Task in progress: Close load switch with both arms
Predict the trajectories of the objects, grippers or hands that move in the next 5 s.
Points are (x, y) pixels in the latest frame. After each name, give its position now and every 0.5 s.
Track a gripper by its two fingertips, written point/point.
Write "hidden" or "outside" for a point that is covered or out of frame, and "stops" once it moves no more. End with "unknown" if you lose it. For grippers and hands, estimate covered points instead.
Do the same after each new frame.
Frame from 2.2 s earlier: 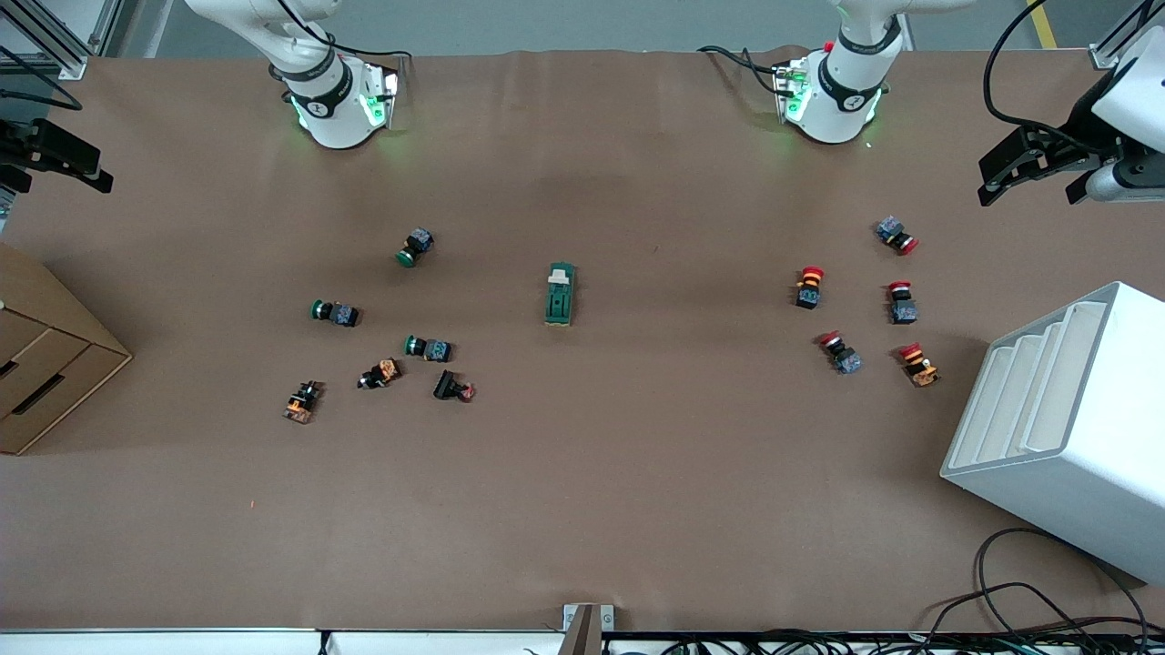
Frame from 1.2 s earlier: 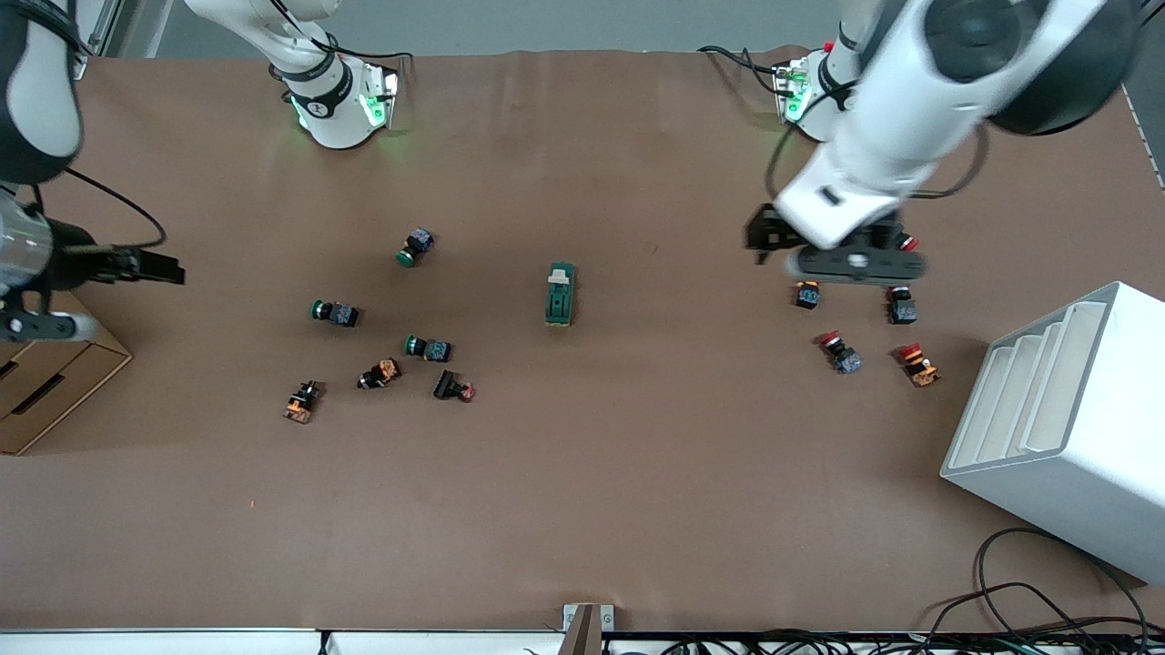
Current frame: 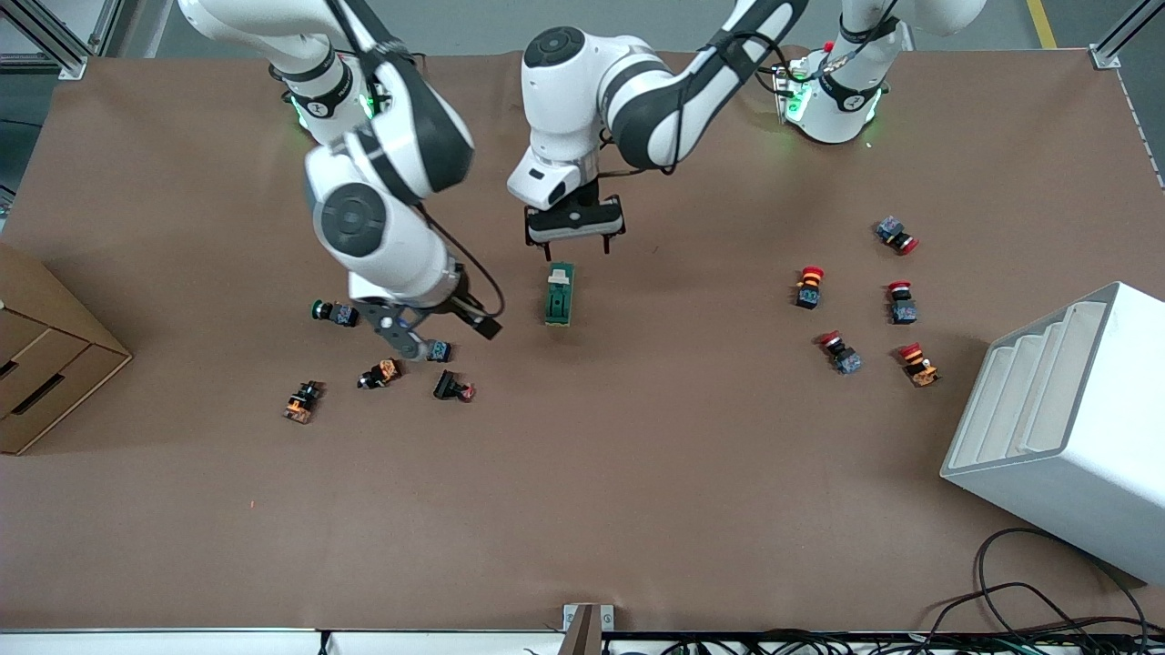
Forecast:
robot's left gripper: (550, 258)/(603, 251) (539, 238)/(591, 232) (540, 233)/(589, 228) (534, 225)/(581, 224) (541, 231)/(586, 234) (548, 253)/(592, 256) stops
robot's right gripper: (452, 290)/(491, 326) (491, 309)/(527, 342) (524, 304)/(558, 336) (545, 284)/(576, 318) (551, 270)/(581, 304) (555, 262)/(584, 296) (557, 269)/(586, 303) (558, 275)/(586, 309) (556, 298)/(582, 334) (552, 313)/(578, 349) (548, 329)/(576, 365)

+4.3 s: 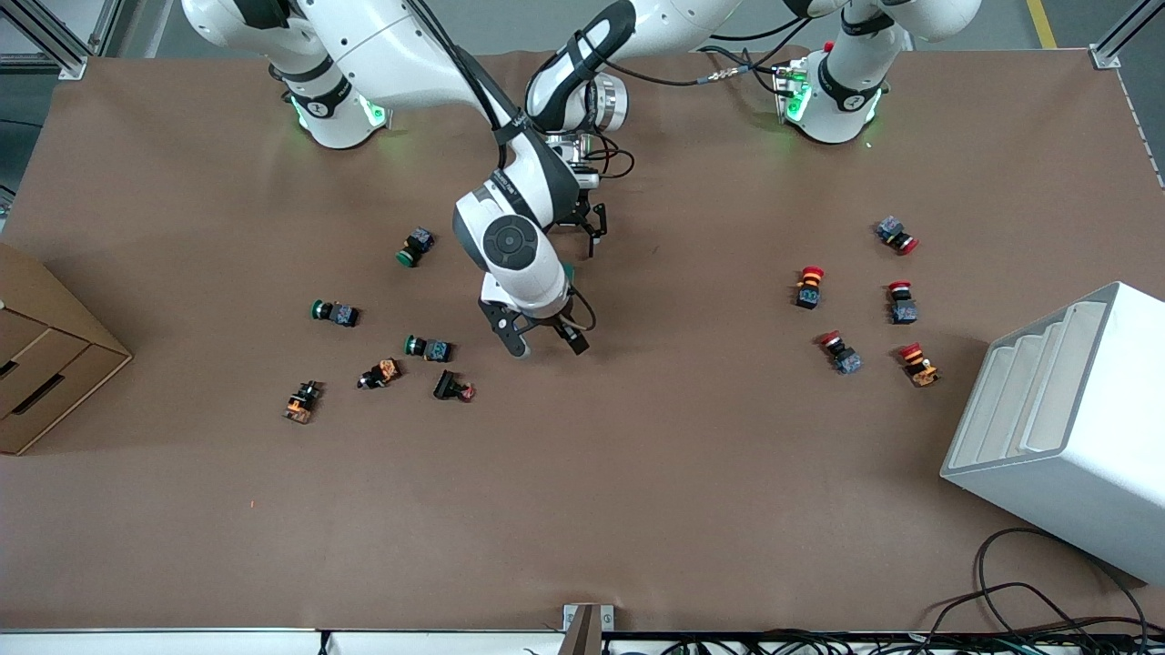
robot's left gripper: (546, 256)/(589, 257) (547, 256)/(590, 257) (540, 259)/(584, 256) (528, 267)/(574, 259) (563, 309)/(616, 297) (687, 327)/(752, 309) (814, 300)/(891, 286) (982, 240)/(1068, 239) (984, 211)/(1068, 213) (970, 200)/(1052, 203) (979, 203)/(1062, 206)
robot's right gripper: (552, 308)/(578, 344) (554, 319)/(581, 354) (486, 354)/(526, 385) (286, 358)/(343, 368) (136, 326)/(203, 325) (74, 307)/(148, 308) (80, 281)/(153, 281) (60, 241)/(135, 241) (62, 195)/(137, 196) (45, 183)/(122, 185) (53, 182)/(128, 183)

